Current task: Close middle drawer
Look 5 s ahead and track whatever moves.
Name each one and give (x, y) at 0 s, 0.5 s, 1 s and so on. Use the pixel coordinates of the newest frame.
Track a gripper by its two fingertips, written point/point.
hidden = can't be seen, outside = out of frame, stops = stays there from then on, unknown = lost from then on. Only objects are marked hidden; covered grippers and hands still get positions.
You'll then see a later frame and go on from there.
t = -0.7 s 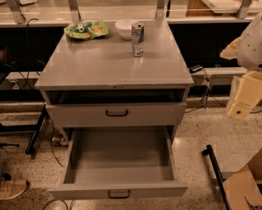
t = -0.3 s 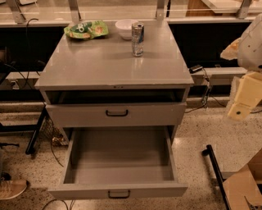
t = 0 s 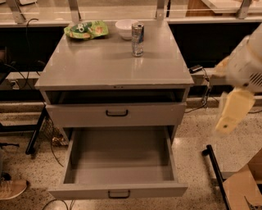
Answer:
robot gripper with yellow fingers: (219, 137)/(214, 132) (203, 157)/(198, 152) (193, 171)/(189, 166) (187, 182)/(184, 177) (180, 190)/(177, 185) (172, 195)/(169, 190) (164, 201)/(162, 196) (164, 208)/(162, 204) (168, 208)/(166, 207) (171, 208)/(168, 205) (166, 207)/(162, 201)

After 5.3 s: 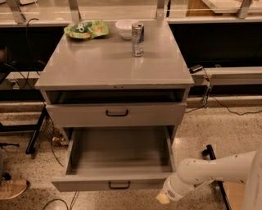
grey drawer with black handle: (119, 158) (119, 158) (119, 155) (119, 151) (120, 146) (120, 146) (120, 144) (120, 141) (120, 138) (120, 136) (120, 135)
robot gripper with yellow fingers: (161, 203)/(157, 198) (160, 199)/(155, 194) (156, 189)/(151, 185) (152, 181)/(147, 177) (147, 175)/(142, 171) (148, 174)/(143, 170) (150, 170)/(146, 166) (151, 166)/(147, 162) (151, 161)/(147, 157) (149, 156)/(146, 152) (149, 153)/(145, 149)

